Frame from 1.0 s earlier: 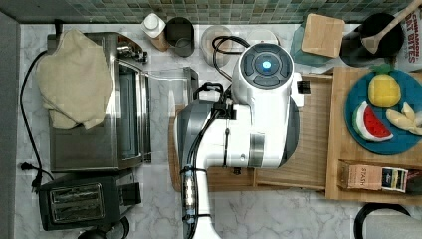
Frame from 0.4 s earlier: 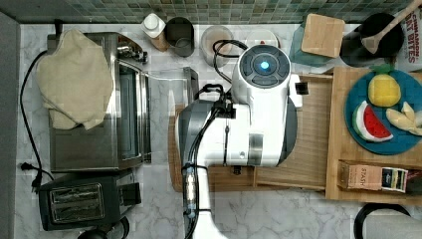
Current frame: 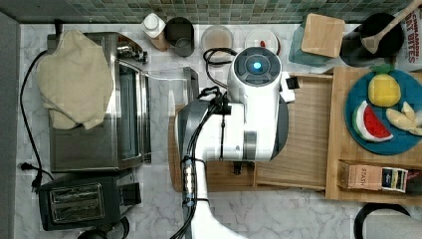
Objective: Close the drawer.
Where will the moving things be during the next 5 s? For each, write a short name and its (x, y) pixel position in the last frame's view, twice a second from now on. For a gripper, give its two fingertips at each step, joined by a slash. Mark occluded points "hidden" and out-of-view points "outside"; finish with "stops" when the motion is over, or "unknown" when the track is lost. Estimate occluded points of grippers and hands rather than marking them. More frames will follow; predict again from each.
wooden drawer: (295, 130) (295, 130) (295, 130) (295, 130) (295, 130) (295, 130) (307, 131) (330, 131) (357, 133) stops
gripper: (246, 118)/(241, 115) (242, 115)/(236, 113) (234, 105)/(228, 103) (224, 121)/(219, 119) (234, 130)/(229, 128) (236, 125)/(231, 123) (243, 125)/(238, 124) (279, 130)/(274, 129) (308, 132)/(302, 131) stops

